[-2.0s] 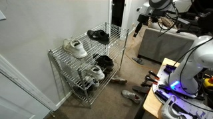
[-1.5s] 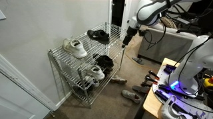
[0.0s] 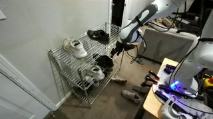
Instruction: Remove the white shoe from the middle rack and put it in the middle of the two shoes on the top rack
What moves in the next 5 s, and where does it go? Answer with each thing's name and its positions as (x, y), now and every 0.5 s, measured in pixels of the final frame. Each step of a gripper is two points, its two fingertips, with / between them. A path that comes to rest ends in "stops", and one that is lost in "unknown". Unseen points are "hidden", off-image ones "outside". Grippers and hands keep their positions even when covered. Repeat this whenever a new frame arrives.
gripper: (117, 56)/(112, 58) (117, 62)/(113, 66) (117, 72)/(116, 79) (110, 70)/(112, 78) (110, 70)/(111, 78) (108, 69)/(110, 76) (103, 68)/(106, 76) (99, 68)/(102, 76) (98, 69)/(102, 77) (99, 71)/(102, 77) (100, 74)/(101, 76)

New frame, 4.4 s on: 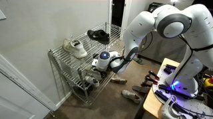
white sneaker: (95, 72) (95, 72) (94, 73) (95, 73) (102, 73) (108, 73) (114, 73) (118, 72) (118, 69) (113, 61) (103, 42)
gripper: (99, 71)/(102, 77) (100, 73)/(101, 76) (102, 76)/(102, 77) (102, 76)/(103, 77) (113, 76)/(113, 76) (118, 76)/(118, 76) (125, 75)/(125, 75) (133, 75)/(134, 76) (136, 76)/(137, 77) (130, 71)/(131, 72) (116, 53)/(116, 54)

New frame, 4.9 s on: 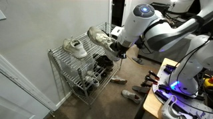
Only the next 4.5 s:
white sneaker: (104, 43) (97, 39) (91, 39) (88, 38) (88, 40) (89, 41) (89, 43) stops
gripper: (117, 55)/(117, 56) (108, 50)/(108, 51) (99, 51)/(99, 52) (96, 48)/(97, 49) (94, 45)/(94, 47) (92, 42)/(93, 48) (89, 42)/(91, 51) (95, 49)/(98, 59) (101, 50)/(105, 61) (101, 49)/(105, 61)

